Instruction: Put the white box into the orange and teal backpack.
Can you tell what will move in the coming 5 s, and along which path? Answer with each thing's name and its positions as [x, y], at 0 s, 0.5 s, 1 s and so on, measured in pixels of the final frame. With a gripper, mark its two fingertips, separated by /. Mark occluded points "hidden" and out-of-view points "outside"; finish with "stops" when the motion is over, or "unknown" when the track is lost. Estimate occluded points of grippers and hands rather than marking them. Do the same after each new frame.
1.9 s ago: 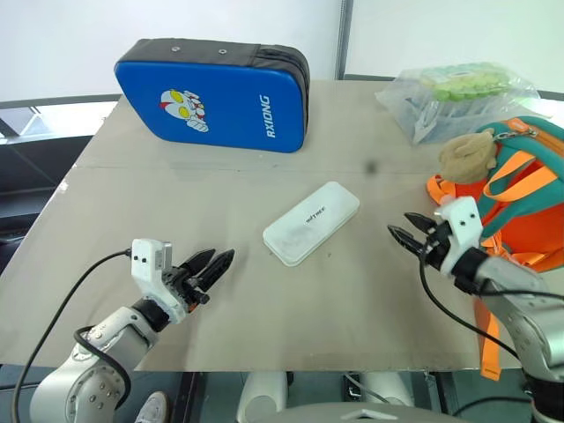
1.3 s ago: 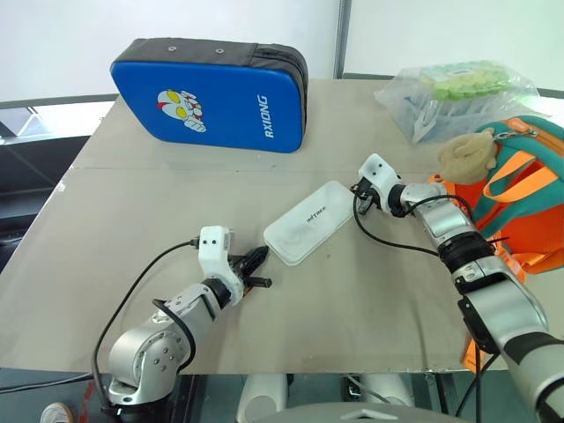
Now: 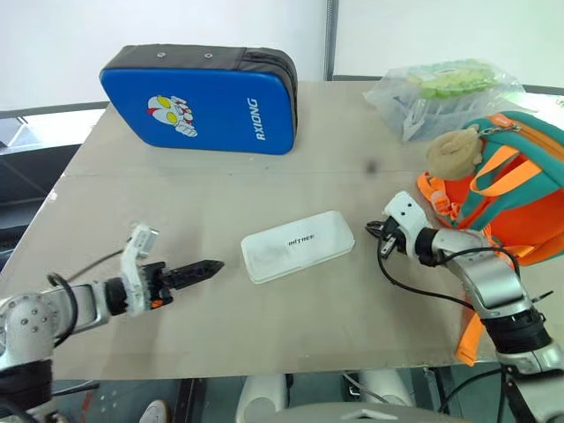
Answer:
white plastic box: [297, 246] [294, 248] [288, 249] [307, 232] [308, 221] [269, 192] [217, 147] [250, 157] [284, 167] hidden hidden
orange and teal backpack: [513, 193] [513, 193] [513, 193] [513, 193] [508, 188] [465, 167] [366, 161] [370, 165] [375, 168] [373, 178] [370, 180]
beige plush zipper charm: [467, 157] [467, 157] [467, 157] [467, 157] [461, 148] [410, 124] [305, 162] [311, 175] [317, 189] [301, 196] [287, 174]
left gripper: [220, 265]/[225, 263] [252, 256]/[257, 253] [271, 250]/[276, 246] [291, 234]/[296, 230] [293, 224]/[298, 219] [258, 199]/[262, 193] [210, 160]/[212, 153] [245, 170]/[248, 170] [279, 179]/[283, 186] [341, 167]/[344, 178] [319, 166]/[323, 180]
right gripper: [368, 224]/[365, 227] [356, 226]/[352, 229] [360, 232]/[355, 235] [500, 246]/[462, 254] [492, 189]/[465, 184] [425, 156]/[420, 150] [355, 179]/[348, 175] [357, 181]/[350, 177] [359, 182]/[353, 179] [353, 188]/[347, 185] [357, 190]/[351, 186]

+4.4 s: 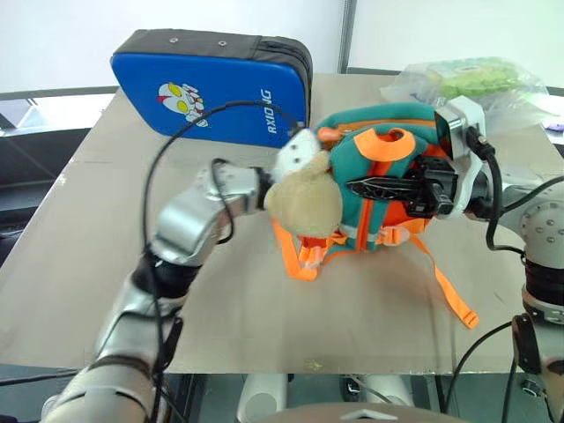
orange and teal backpack: [374, 178] [370, 180] [370, 179] [372, 179] [373, 180] [370, 174] [366, 163] [381, 155] [401, 155] [414, 171] [422, 184]
beige plush zipper charm: [305, 199] [287, 182] [288, 146] [289, 131] [290, 123] [274, 136] [245, 166] [267, 188] [283, 175] [301, 188] [312, 206]
left gripper: [346, 167]/[349, 176] [319, 167]/[323, 183] [317, 161]/[326, 166] [309, 151]/[318, 144] [300, 133]/[305, 121] [278, 145]/[281, 135] [248, 177]/[250, 171] [268, 198]/[271, 193] [282, 187]/[287, 183] [269, 200]/[287, 207] [254, 221]/[281, 237]
right gripper: [352, 188]/[345, 184] [357, 190]/[351, 187] [359, 188]/[353, 185] [361, 192]/[354, 188] [361, 194]/[355, 191] [371, 167]/[366, 162] [387, 121]/[384, 115] [414, 102]/[411, 96] [439, 121]/[433, 119] [449, 178]/[421, 190] [467, 208]/[432, 230]

